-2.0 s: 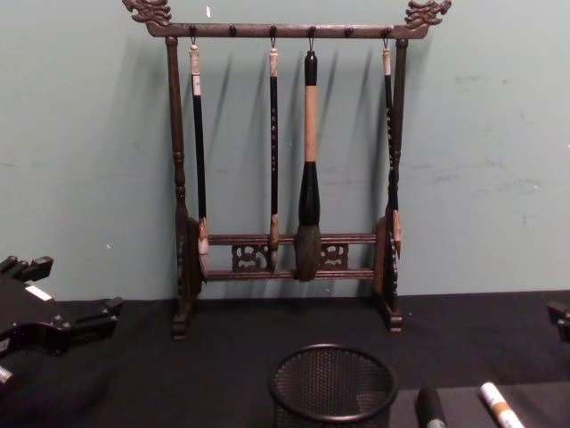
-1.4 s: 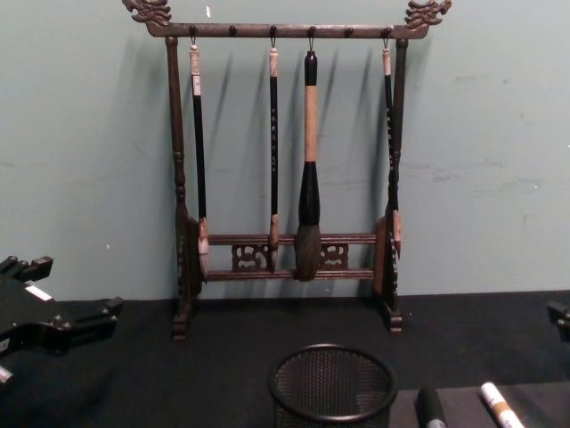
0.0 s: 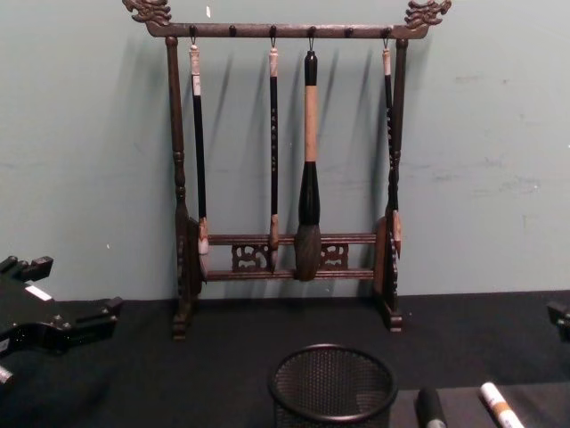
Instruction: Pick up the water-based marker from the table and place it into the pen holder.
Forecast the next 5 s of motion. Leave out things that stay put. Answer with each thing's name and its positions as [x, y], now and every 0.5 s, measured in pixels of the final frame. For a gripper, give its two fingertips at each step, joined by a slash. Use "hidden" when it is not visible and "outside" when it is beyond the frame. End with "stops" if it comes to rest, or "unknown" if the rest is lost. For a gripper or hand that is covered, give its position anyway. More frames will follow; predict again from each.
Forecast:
robot's right gripper: [557, 310]/outside [557, 310]/outside [551, 315]/outside [520, 348]/outside [485, 383]/[546, 353] [483, 424]/[543, 391] outside/[550, 401] outside/[549, 406] outside/[543, 403] outside/[538, 403] outside/[538, 404]

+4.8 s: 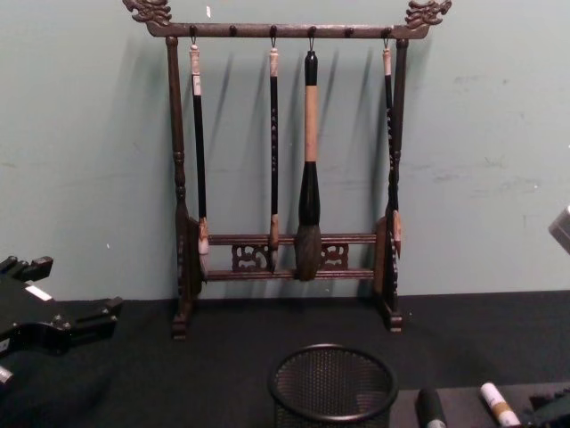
white marker with tan band: [520, 426] [520, 426] [520, 426] [520, 426] [519, 352] [480, 286] [432, 245] [383, 271] [335, 296] [313, 311] [315, 343]
robot's right gripper: outside/[538, 404] outside/[534, 407] [495, 426]/[521, 413] [504, 423]/[516, 417] [500, 339]/[511, 333] [477, 245]/[490, 239] [398, 204]/[410, 198] [315, 225]/[327, 219] [290, 268]/[302, 262] [285, 284]/[297, 277] [282, 285]/[298, 276]

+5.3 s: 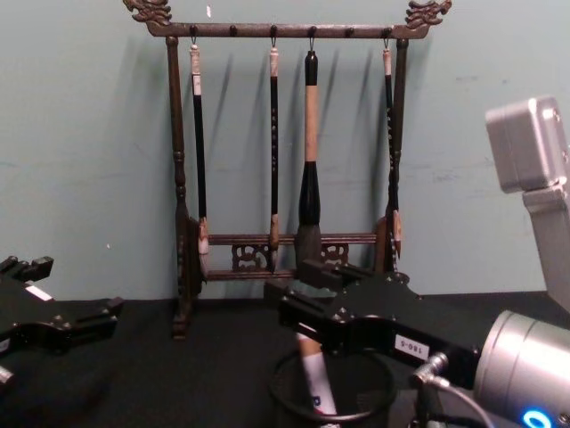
robot's right gripper: [271, 289]/[305, 271] [262, 291]/[323, 258] [326, 216]/[390, 190] [434, 288]/[497, 266] [434, 379]/[495, 349] [408, 413]/[470, 380] [399, 426]/[462, 393] outside/[462, 399] outside/[462, 405] outside/[460, 406] outside/[448, 412]

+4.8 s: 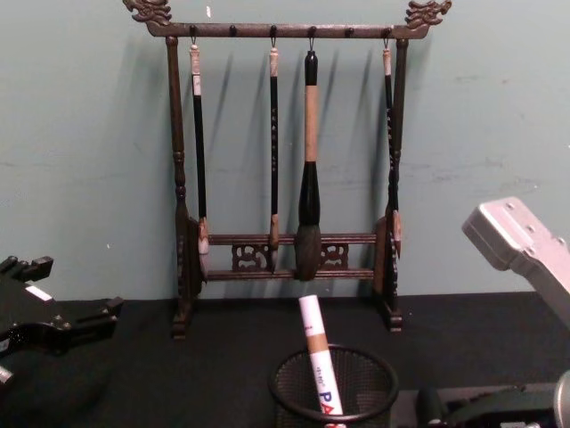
silver marker with black cap: [438, 426] [444, 426] [444, 426] [450, 355] [427, 293] [368, 274] [329, 293] [316, 314] [306, 363] [313, 386] [313, 386]
robot's right gripper: outside/[453, 409] [423, 425]/[441, 416] [424, 423]/[439, 414] [415, 331]/[430, 323] [407, 246]/[421, 239] [336, 235]/[350, 229] [295, 255]/[310, 248] [284, 277]/[299, 270] [282, 284]/[300, 274] [265, 289]/[311, 265] [261, 276]/[324, 244]

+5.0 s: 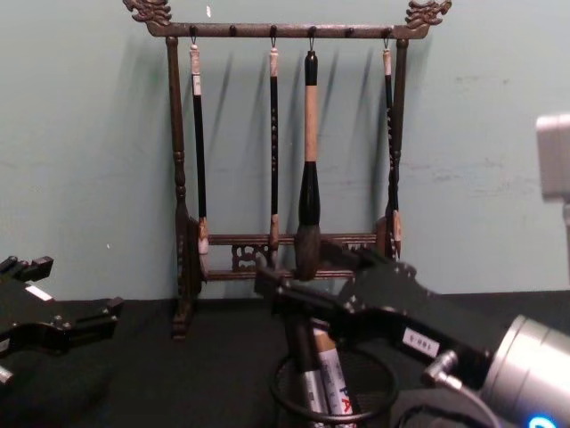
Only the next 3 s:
robot's right gripper: [261, 276]/[324, 244] [345, 226]/[408, 200] [469, 271]/[535, 243] [490, 330]/[558, 295] stops

